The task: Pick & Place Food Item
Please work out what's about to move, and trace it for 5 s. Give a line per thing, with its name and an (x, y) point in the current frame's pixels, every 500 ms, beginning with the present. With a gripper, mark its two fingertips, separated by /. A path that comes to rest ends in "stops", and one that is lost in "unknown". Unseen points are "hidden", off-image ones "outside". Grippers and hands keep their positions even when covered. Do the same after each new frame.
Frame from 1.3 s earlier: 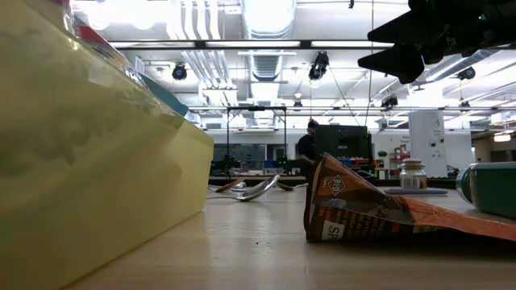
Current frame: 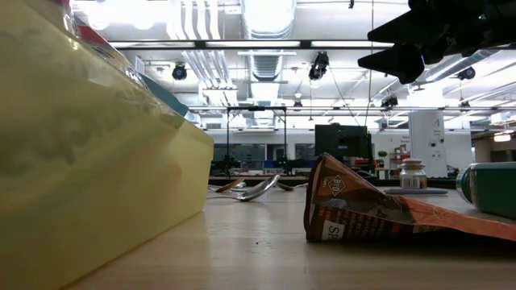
robot's left gripper: outside outside (132, 40)/(180, 13) outside (310, 8)/outside (255, 5)/outside (213, 15)/outside (212, 15)/outside (209, 28)/outside (205, 40)/(199, 6) (205, 43)/(199, 9)

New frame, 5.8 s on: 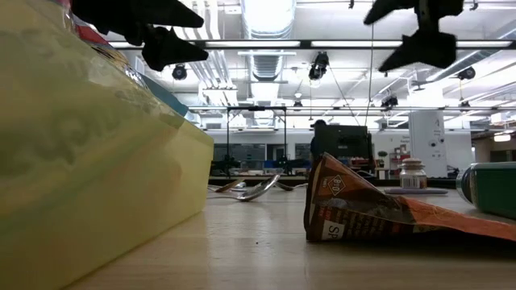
green-labelled spice jar: (504, 190) (504, 190) (504, 190) (504, 190) (504, 190) (502, 190) (501, 190) (470, 182) (396, 163) (314, 148) (281, 161)
robot's left gripper: (204, 45)/(198, 12) (201, 51)/(195, 21) (201, 52)/(195, 21) (199, 58)/(191, 30) stops
robot's right gripper: (366, 26)/(380, 70) (399, 73)/(447, 93) (448, 127)/outside (465, 186)/outside (480, 194)/outside (485, 196)/outside (486, 196)/outside (461, 182)/(512, 182) (377, 160)/(411, 162) (288, 148)/(315, 155) (252, 154)/(279, 165)

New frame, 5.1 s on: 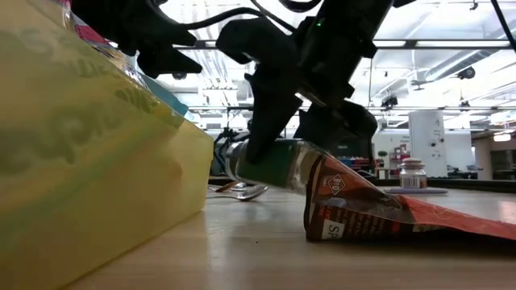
green-labelled spice jar: (277, 165) (268, 182) (265, 183) (264, 185) (263, 189) stops
robot's left gripper: (198, 59)/(191, 31) (196, 63)/(188, 37) (195, 66)/(186, 40) (195, 66)/(186, 41) (195, 66)/(186, 41) (194, 68)/(185, 43) (192, 71)/(183, 47) (191, 74)/(181, 51) stops
robot's right gripper: (252, 161)/(280, 172) (244, 178)/(273, 188) (239, 182)/(269, 192) (239, 181)/(268, 191) (228, 176)/(274, 193) (228, 111)/(270, 138) outside/(299, 22) outside outside/(407, 1) outside/(407, 3) outside

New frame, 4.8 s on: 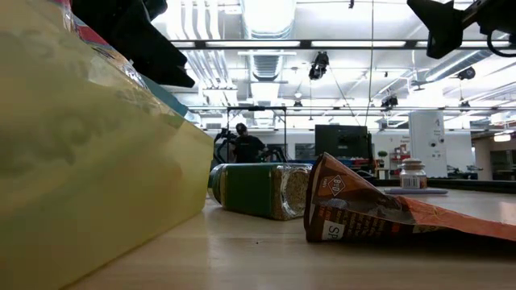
robot's left gripper: (190, 74)/(181, 51) (190, 74)/(181, 51) (189, 75)/(180, 52) (194, 46)/(183, 6) (231, 41)/(219, 17) (276, 60)/(257, 49) (290, 110)/(262, 104) (293, 150)/(265, 156) (290, 162)/(266, 168) (285, 165)/(272, 169) (286, 164)/(276, 168)

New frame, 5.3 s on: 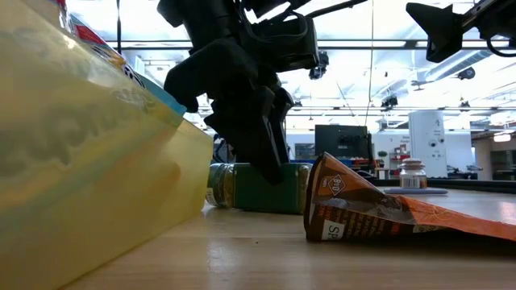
green-labelled spice jar: (258, 188) (262, 166) (244, 97) (153, 41) hidden hidden hidden hidden hidden hidden hidden
yellow plastic bin: (88, 156) (86, 155) (86, 155) (86, 155) (86, 155) (86, 155) (86, 155) (91, 153) (96, 151) stops
robot's left gripper: (286, 164)/(276, 167) (289, 141)/(281, 141) (281, 78)/(278, 72) (184, 29)/(187, 13) outside outside outside outside outside outside outside

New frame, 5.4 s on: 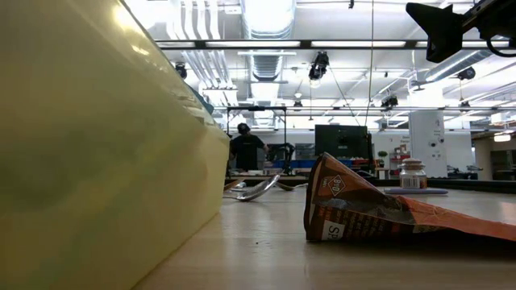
orange and brown snack pouch: (399, 211) (399, 211) (399, 211) (399, 211) (399, 211) (399, 211) (399, 211) (406, 207) (412, 202) stops
robot's left gripper: outside (39, 8)/outside outside outside outside (417, 3)/outside (393, 111)/(464, 86) (350, 148)/(401, 140) (329, 192)/(376, 198) (335, 196)/(364, 199) (343, 196)/(358, 197)

